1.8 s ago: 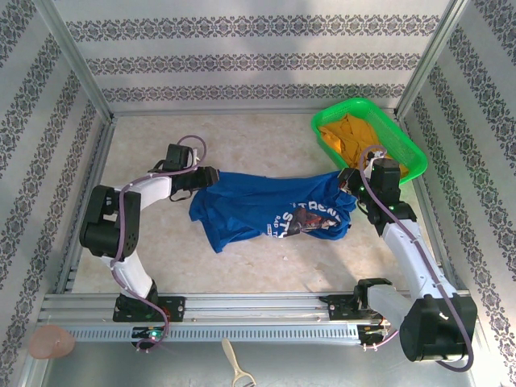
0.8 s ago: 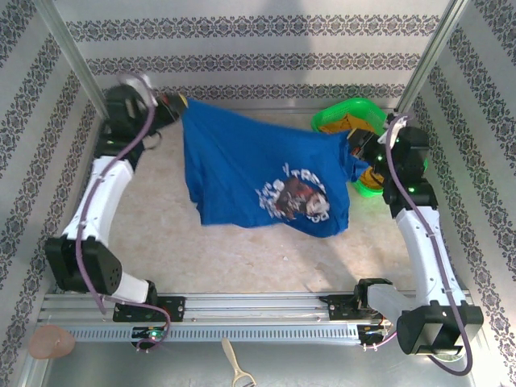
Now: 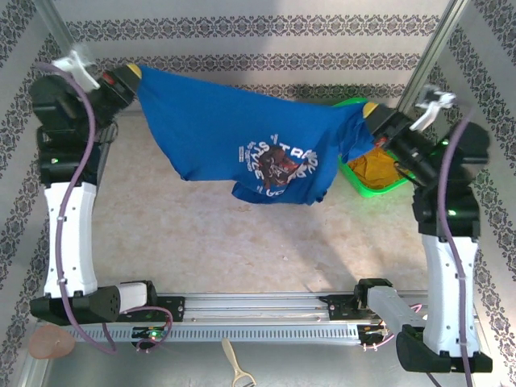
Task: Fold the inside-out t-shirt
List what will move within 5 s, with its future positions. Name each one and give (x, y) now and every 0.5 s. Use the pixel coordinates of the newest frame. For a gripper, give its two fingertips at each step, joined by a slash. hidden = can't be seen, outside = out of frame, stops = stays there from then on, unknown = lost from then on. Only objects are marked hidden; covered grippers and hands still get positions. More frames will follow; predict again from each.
blue t-shirt: (248, 137) (241, 143) (249, 91) (256, 90) (251, 127) (247, 122) (249, 93) (249, 147) (248, 189) (248, 198) (248, 198)
robot's left gripper: (135, 69)/(135, 68) (118, 29)/(118, 28) (113, 5)/(113, 4) (118, 35)/(118, 35) (120, 42)/(120, 42) (144, 54)/(144, 54) (135, 16)/(135, 16) (172, 184)/(172, 184) (166, 208)/(171, 203) (157, 201)/(170, 189) (172, 185)/(185, 173)
robot's right gripper: (368, 105)/(368, 106) (367, 50)/(368, 50) (366, 38)/(367, 38) (382, 61)/(383, 62) (376, 63)/(376, 63) (335, 64)/(335, 65) (343, 8)/(343, 8) (303, 215)/(303, 215) (305, 229)/(318, 233) (309, 178)/(322, 185) (308, 142)/(318, 149)

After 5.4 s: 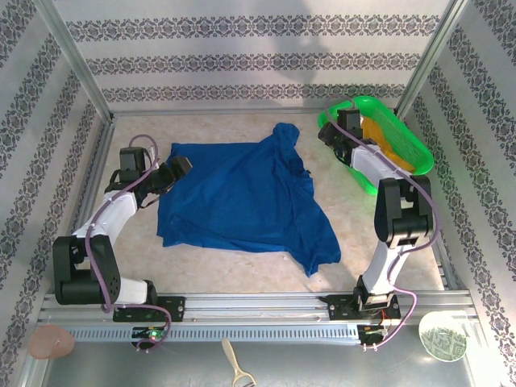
robot's left gripper: (176, 179)/(190, 167) (183, 181)/(198, 168) (189, 186)/(204, 172) (186, 177)/(202, 164) (169, 219)/(184, 212) (175, 213)/(191, 203) (181, 215)/(197, 204) (180, 215)/(195, 203) (164, 157)/(182, 146) (186, 139)/(197, 140) (175, 139)/(187, 141)
robot's right gripper: (326, 132)/(336, 139) (314, 190)/(328, 196) (314, 230)/(323, 235) (323, 240)/(333, 247) (323, 221)/(337, 228) (298, 189)/(313, 191) (314, 194)/(314, 194) (339, 220)/(339, 221) (335, 199)/(344, 206) (294, 157)/(302, 162) (288, 157)/(295, 162)

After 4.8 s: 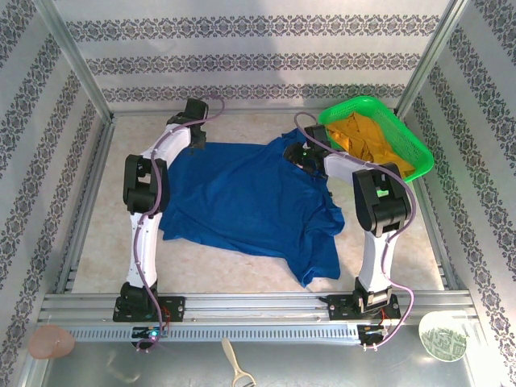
robot's left gripper: (184, 140)/(195, 142) (175, 139)/(184, 141) (177, 143)/(178, 143) (168, 133)/(168, 133) (158, 139)/(164, 129) (158, 197)/(169, 185) (150, 222)/(162, 212) (163, 218)/(163, 218) (158, 233)/(167, 224) (152, 231)/(164, 220) (153, 223)/(166, 214)
robot's right gripper: (288, 155)/(296, 160) (290, 156)/(297, 162) (293, 158)/(300, 163) (299, 165)/(305, 169) (295, 162)/(301, 166) (302, 184)/(313, 189) (297, 220)/(310, 224) (298, 219)/(311, 224) (307, 218)/(319, 225) (304, 217)/(318, 224) (310, 219)/(311, 219)

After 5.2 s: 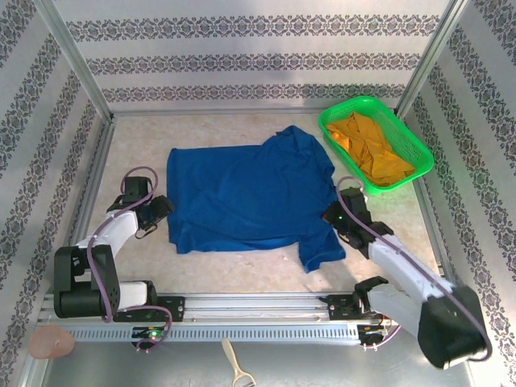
robot's left gripper: (154, 218)/(167, 208) (175, 217)/(189, 211) (180, 231)/(193, 227) (188, 232)/(193, 231) (185, 226)/(194, 224) (185, 231)/(193, 229) (185, 230)/(192, 228) (183, 236)/(191, 233) (189, 234)/(191, 234) (189, 219)/(191, 219) (189, 232)/(192, 231)
robot's right gripper: (329, 211)/(329, 211) (334, 227)/(335, 227) stops

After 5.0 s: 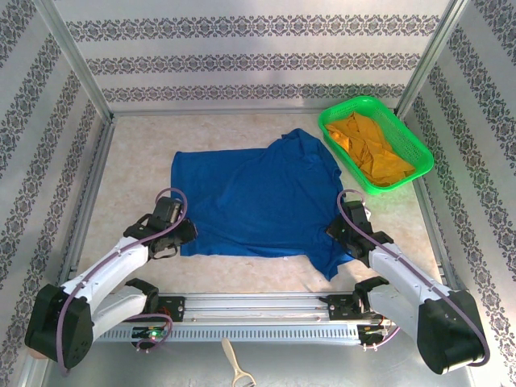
blue t-shirt: (263, 203) (263, 203) (263, 203) (263, 203) (263, 203) (263, 203) (261, 204) (260, 204) (260, 196) (263, 180) (268, 184)
robot's left gripper: (189, 232)/(193, 231) (181, 234)/(188, 232) (184, 233)/(191, 231) (188, 233)/(188, 233) (185, 222)/(185, 222) (181, 231)/(181, 231) (175, 223)/(176, 223) (167, 218)/(167, 217) (168, 218)/(168, 218) (160, 165)/(160, 165) (160, 154)/(163, 151)
robot's right gripper: (335, 227)/(335, 227) (335, 227)/(335, 227) (335, 227)/(335, 228) (335, 227)/(336, 228) (333, 224)/(338, 228) (337, 227)/(351, 237) (341, 243)/(357, 256) (333, 243)/(347, 254) (332, 253)/(333, 254) (366, 156)/(366, 156) (380, 129)/(380, 130)

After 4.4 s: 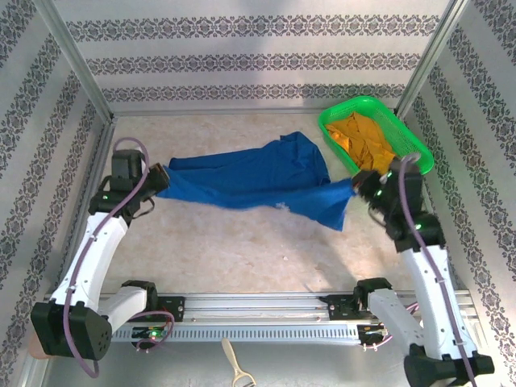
blue t-shirt: (262, 179) (267, 183) (271, 188) (276, 192) (276, 192) (276, 192) (276, 191) (278, 189) (273, 162) (266, 130) (258, 130)
robot's left gripper: (163, 176)/(163, 176) (155, 150)/(159, 148) (194, 207)/(199, 204) (216, 214)/(223, 212) (218, 210)/(227, 208) (216, 213)/(224, 212) (220, 204)/(220, 204) (210, 190)/(210, 190) (137, 85)/(138, 85) (92, 30)/(92, 30) (140, 38)/(140, 38)
robot's right gripper: (355, 177)/(356, 177) (384, 125)/(385, 126) (352, 195)/(353, 195) (351, 206)/(351, 206) (351, 206)/(351, 207) (351, 206)/(351, 207) (351, 206)/(351, 207) (352, 202)/(352, 203) (383, 91)/(383, 92) (440, 31)/(440, 31) (367, 18)/(368, 19)

